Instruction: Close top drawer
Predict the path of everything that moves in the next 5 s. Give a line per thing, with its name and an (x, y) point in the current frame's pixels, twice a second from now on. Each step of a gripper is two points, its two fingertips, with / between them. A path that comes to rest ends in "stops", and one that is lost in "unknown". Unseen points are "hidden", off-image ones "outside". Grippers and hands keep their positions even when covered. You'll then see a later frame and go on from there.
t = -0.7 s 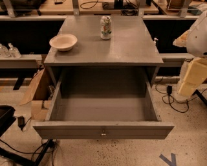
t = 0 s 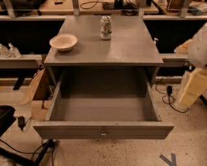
gray top drawer: (103, 102) (103, 102) (103, 102) (103, 102) (103, 102) (103, 102) (104, 101) (104, 99) (104, 97) (104, 94) (104, 91)
robot gripper with yellow fingers: (175, 51)/(177, 106) (173, 97)/(173, 127) (170, 126)/(169, 139) (163, 142)/(164, 146) (153, 144)/(153, 150) (144, 146)/(143, 153) (137, 142)/(137, 148) (132, 135)/(132, 139) (127, 127)/(127, 130) (126, 126)/(126, 128) (125, 119)/(125, 122)

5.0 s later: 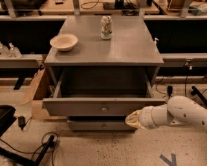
gray top drawer: (104, 91) (104, 88) (103, 86) (103, 83) (103, 82) stops
robot gripper with yellow fingers: (125, 119)/(125, 122) (123, 111)/(123, 114) (121, 103)/(121, 106) (121, 100)/(122, 103) (122, 95)/(123, 98) (124, 94)/(125, 96) (125, 92)/(126, 95) (126, 91)/(127, 94) (128, 95)/(129, 98) (133, 105)/(133, 107) (151, 103)/(152, 106)

